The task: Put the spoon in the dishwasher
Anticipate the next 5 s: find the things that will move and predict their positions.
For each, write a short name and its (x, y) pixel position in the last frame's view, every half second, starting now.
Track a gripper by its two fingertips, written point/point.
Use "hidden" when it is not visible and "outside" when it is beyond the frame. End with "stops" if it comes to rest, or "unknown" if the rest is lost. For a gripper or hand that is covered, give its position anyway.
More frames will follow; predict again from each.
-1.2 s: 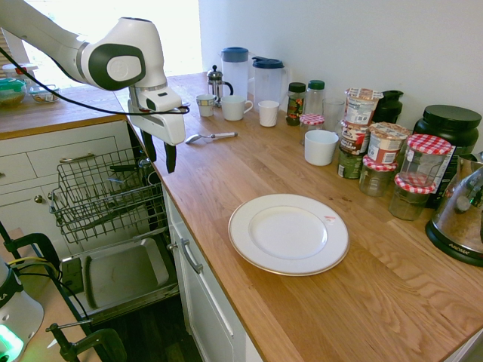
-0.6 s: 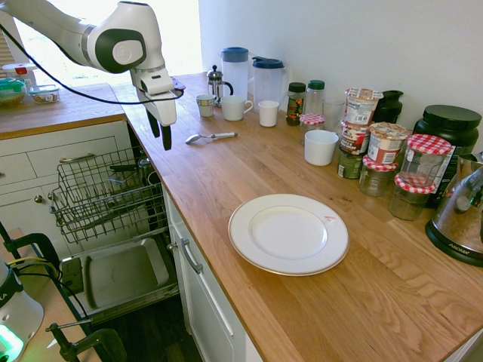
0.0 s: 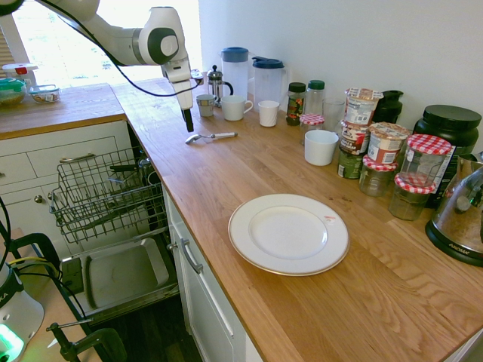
metal spoon: (211, 137) (211, 137) (211, 137) (211, 137) (211, 137) (211, 137) (199, 128) (174, 123) (140, 128) (105, 133) (96, 156)
gripper: (191, 130)/(187, 121) (205, 134)/(202, 125) (206, 141)/(203, 133) (206, 143)/(202, 134) (206, 143)/(204, 135) (207, 141)/(206, 137) (203, 138)/(203, 138) (164, 113)/(164, 113) (112, 120)/(112, 120) (94, 134)/(94, 133) (78, 153)/(78, 153)

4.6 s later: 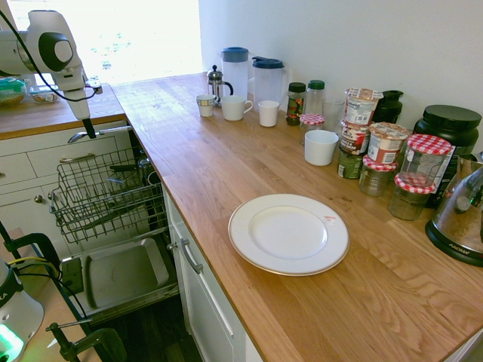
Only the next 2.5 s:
metal spoon: (98, 134) (96, 161) (94, 189) (95, 203) (89, 221) (88, 224)
gripper: (92, 136)/(92, 136) (78, 160)/(78, 160) (84, 195)/(84, 194) (90, 205)/(90, 204) (90, 205)/(90, 204) (83, 185)/(83, 179)

